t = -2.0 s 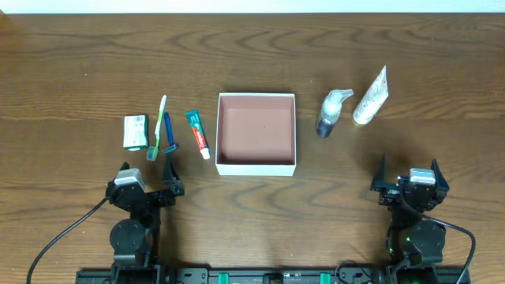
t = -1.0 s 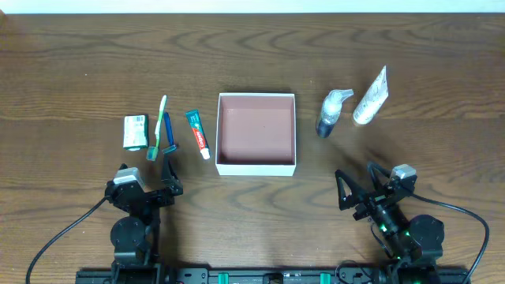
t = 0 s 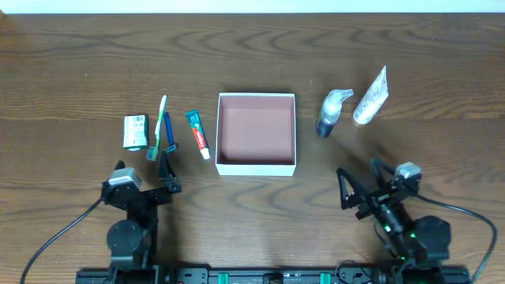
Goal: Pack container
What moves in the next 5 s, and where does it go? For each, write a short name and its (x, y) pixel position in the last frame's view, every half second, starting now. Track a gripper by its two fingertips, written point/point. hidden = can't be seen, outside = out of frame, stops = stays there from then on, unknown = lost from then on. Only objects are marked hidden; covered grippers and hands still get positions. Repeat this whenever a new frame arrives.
clear pump soap bottle: (331, 111) (331, 111) (331, 111) (331, 111) (331, 111) (334, 111) (334, 104) (306, 92) (258, 93) (243, 104) (242, 105)
robot's left gripper: (121, 163)/(163, 156) (82, 149)/(132, 134) (8, 136)/(62, 107) (16, 141)/(65, 114) (25, 138)/(73, 113) (31, 137)/(77, 114) stops
robot's right gripper: (341, 169)/(371, 160) (352, 124)/(391, 119) (340, 99)/(378, 97) (314, 95)/(349, 98) (315, 103)/(349, 109) (326, 101)/(348, 107) (327, 102)/(342, 105) (312, 57)/(330, 57) (245, 96)/(259, 89) (231, 104)/(245, 91) (228, 107)/(254, 83)

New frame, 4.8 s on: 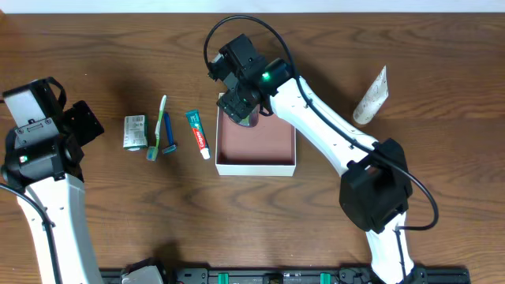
white lotion tube: (372, 99) hidden (372, 99) (374, 90) (375, 80) (341, 83) (282, 98) (276, 99) (272, 101) stops
robot's left gripper: (31, 137)/(77, 114) (31, 137)/(77, 114) (31, 137)/(77, 114) (31, 137)/(77, 114) (31, 137)/(77, 114) (31, 137)/(77, 114) (31, 137)/(77, 114) (31, 137)/(77, 114) (31, 137)/(77, 114) (31, 137)/(77, 114) (23, 125)/(69, 101)
robot's right gripper: (227, 108)/(247, 86) (277, 74)/(322, 54) (358, 84)/(400, 86) (367, 77)/(398, 83) (373, 91)/(376, 92) (348, 75)/(350, 75) (290, 100)/(291, 99) (280, 100)/(280, 99) (267, 112)/(284, 93) (285, 83)/(316, 64) (404, 60)/(446, 81)

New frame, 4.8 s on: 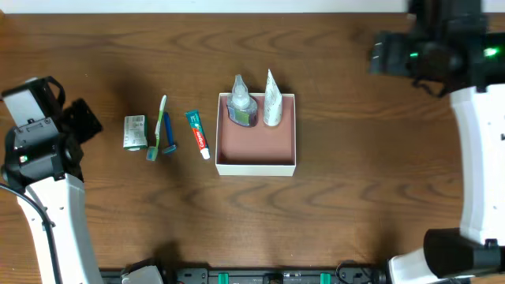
green and white soap packet: (135, 133) (135, 133) (135, 133) (135, 133) (133, 132) hidden hidden (178, 128) (216, 133) (246, 143) (252, 147)
robot's left gripper: (28, 133)/(75, 110) (47, 128)/(92, 107) (77, 127)/(117, 112) (105, 127)/(142, 126) (121, 127)/(142, 129) (119, 121)/(135, 121) (137, 104)/(156, 104) (171, 124)/(189, 121) (213, 132)/(227, 122) (248, 145)/(258, 133) (252, 152)/(259, 138)
robot's right gripper: (375, 54)/(420, 64) (415, 59)/(454, 85) stops

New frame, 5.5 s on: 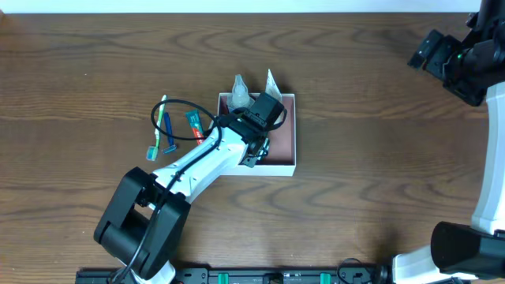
green and white toothbrush: (157, 130) (157, 130) (157, 130) hidden hidden (157, 130) (158, 130) (159, 130) (152, 122) (164, 118) (218, 139)
robot's left gripper: (254, 150)/(260, 135) (255, 154)/(266, 128) (234, 145)/(252, 118) (122, 131)/(157, 119) (117, 125)/(148, 124) (127, 123)/(154, 125) (137, 129)/(161, 131) (154, 127)/(158, 127) (157, 124)/(158, 124) (148, 117)/(149, 117) (216, 137)/(217, 138)

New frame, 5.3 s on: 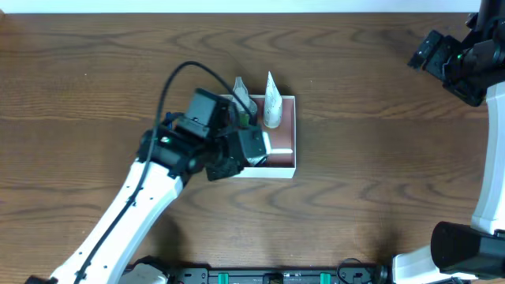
robot's left gripper: (246, 151)/(247, 152) (258, 148)/(258, 148) (257, 146)/(259, 156) (252, 124)/(258, 142) (124, 114)/(150, 114) (144, 125)/(169, 122) (159, 125)/(178, 124) (169, 128)/(173, 128) (162, 109)/(163, 109) (218, 134)/(219, 135) (257, 144)/(258, 145)

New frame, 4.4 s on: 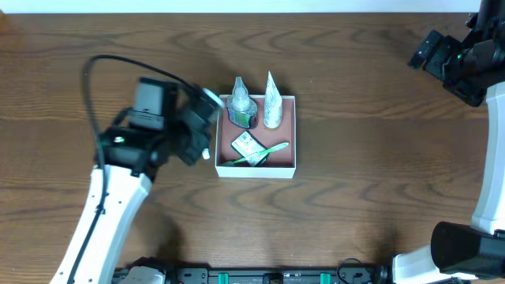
Colgate toothpaste tube: (198, 134) (198, 134) (198, 134) (198, 134) (198, 134) (198, 134) (196, 134) (193, 135) (178, 107) (244, 133) (261, 154)
robot's left gripper: (206, 128)/(206, 129) (251, 142)/(251, 143) (270, 142)/(270, 156) (229, 103)/(243, 126) (157, 106)/(177, 104) (180, 126)/(197, 121) (190, 136)/(206, 130) (193, 135)/(198, 133) (181, 107)/(183, 106) (240, 144)/(241, 145) (269, 155)/(269, 159)

